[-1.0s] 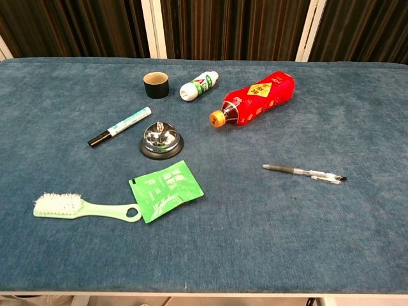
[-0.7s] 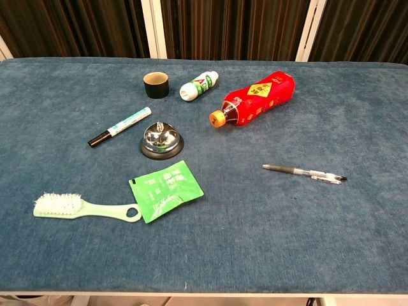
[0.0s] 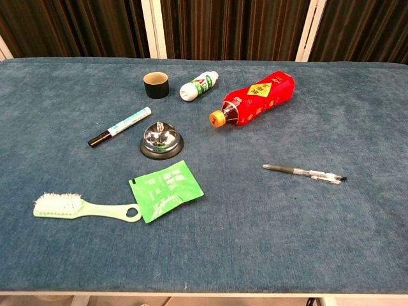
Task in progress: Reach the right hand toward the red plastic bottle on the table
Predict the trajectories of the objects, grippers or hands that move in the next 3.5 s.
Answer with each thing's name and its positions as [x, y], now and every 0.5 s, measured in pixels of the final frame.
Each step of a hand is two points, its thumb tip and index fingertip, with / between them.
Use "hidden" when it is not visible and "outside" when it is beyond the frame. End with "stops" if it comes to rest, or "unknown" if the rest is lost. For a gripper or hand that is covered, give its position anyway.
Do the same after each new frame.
clear pen with black grip: [305, 173] [305, 173] [305, 173] [305, 173] [305, 172] [304, 169] [295, 131] [244, 32]
right robot hand: outside [371, 165]/[360, 138] [323, 182]/[320, 164] [312, 175]/[309, 163] [303, 174]/[302, 164] [300, 174]/[298, 165] [290, 136]/[288, 128] [243, 37]/[240, 27]

